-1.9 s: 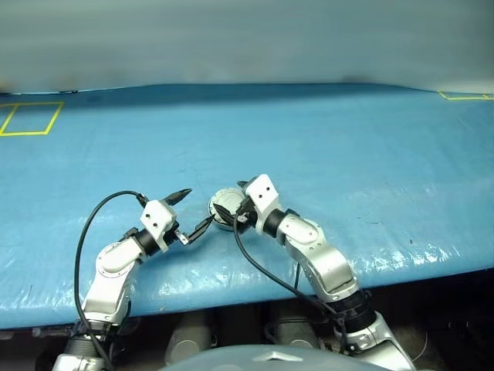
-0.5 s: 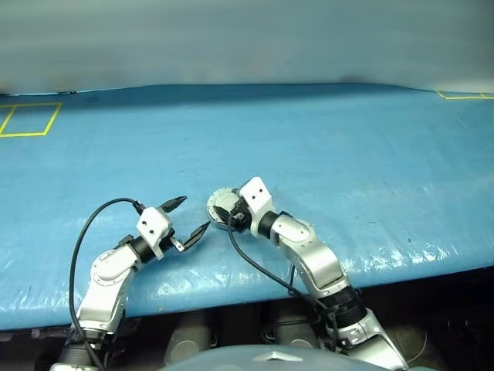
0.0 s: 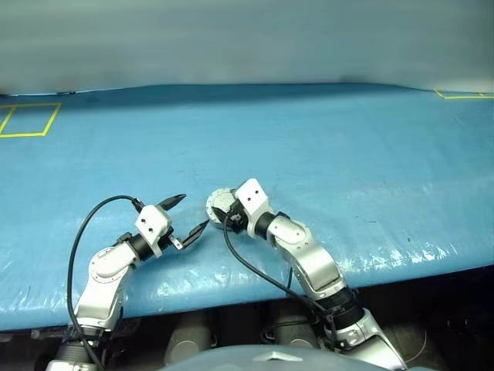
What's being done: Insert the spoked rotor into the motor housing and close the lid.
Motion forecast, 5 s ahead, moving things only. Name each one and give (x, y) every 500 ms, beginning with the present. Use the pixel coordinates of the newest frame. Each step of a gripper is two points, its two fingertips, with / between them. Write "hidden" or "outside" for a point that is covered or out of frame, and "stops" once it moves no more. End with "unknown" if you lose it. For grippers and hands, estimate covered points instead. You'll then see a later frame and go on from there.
left gripper: (186, 195)/(209, 220) (185, 196)/(209, 220) (185, 196)/(209, 220) (184, 196)/(208, 220) (184, 195)/(208, 219) (184, 195)/(208, 219) (199, 191)/(210, 200) (209, 199)/(211, 202) (212, 203)/(213, 205) stops
right gripper: (211, 206)/(231, 190) (210, 207)/(229, 190) (210, 207)/(229, 190) (211, 206)/(230, 189) (213, 206)/(232, 189) (211, 207)/(230, 190) (211, 207)/(229, 190) (212, 208)/(230, 191) (213, 208)/(232, 191) (214, 208)/(232, 192) (228, 206)/(240, 199)

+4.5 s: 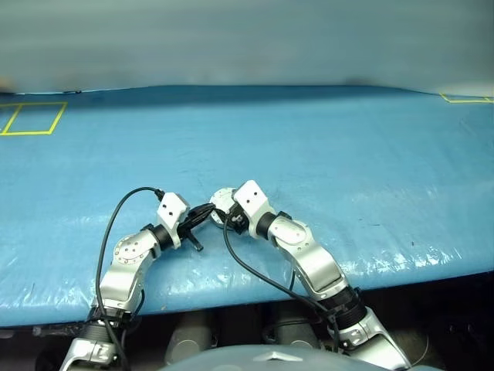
round silver lid: (228, 206) (229, 206) (230, 206) (231, 206) (229, 205) (228, 203) (230, 195) (235, 158) (222, 155) (214, 165) (204, 171)
silver motor housing: (229, 211) (230, 211) (231, 211) (232, 211) (230, 209) (229, 208) (232, 199) (235, 163) (222, 160) (215, 168) (205, 174)
left gripper: (214, 204)/(215, 206) (214, 205)/(216, 207) (215, 205)/(216, 208) (215, 206)/(216, 209) (214, 206)/(214, 208) (212, 205)/(213, 208) (202, 186)/(205, 189) (211, 175)/(211, 182) (215, 160)/(215, 177) (213, 157)/(213, 173) (204, 159)/(204, 174)
right gripper: (214, 208)/(232, 192) (228, 206)/(240, 199) (241, 203)/(247, 207) (242, 204)/(246, 211) (242, 202)/(245, 211) (241, 200)/(245, 210) (245, 192)/(248, 201) (252, 159)/(253, 168) (240, 155)/(243, 165) (233, 164)/(236, 173) (235, 170)/(240, 177)

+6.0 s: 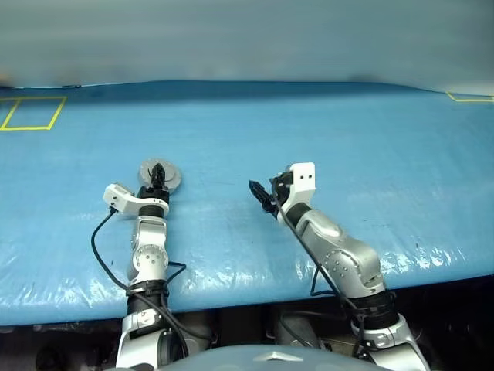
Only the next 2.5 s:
round silver lid: (160, 175) (149, 173) (142, 175) stops
silver motor housing: (161, 179) (150, 177) (144, 180) stops
left gripper: (158, 163)/(161, 175) (173, 163)/(184, 180) (200, 168)/(221, 189) (219, 191)/(239, 219) (217, 183)/(237, 209) (218, 181)/(238, 207)
right gripper: (249, 181)/(269, 179) (256, 190)/(275, 183) (264, 191)/(285, 182) (274, 198)/(302, 185) stops

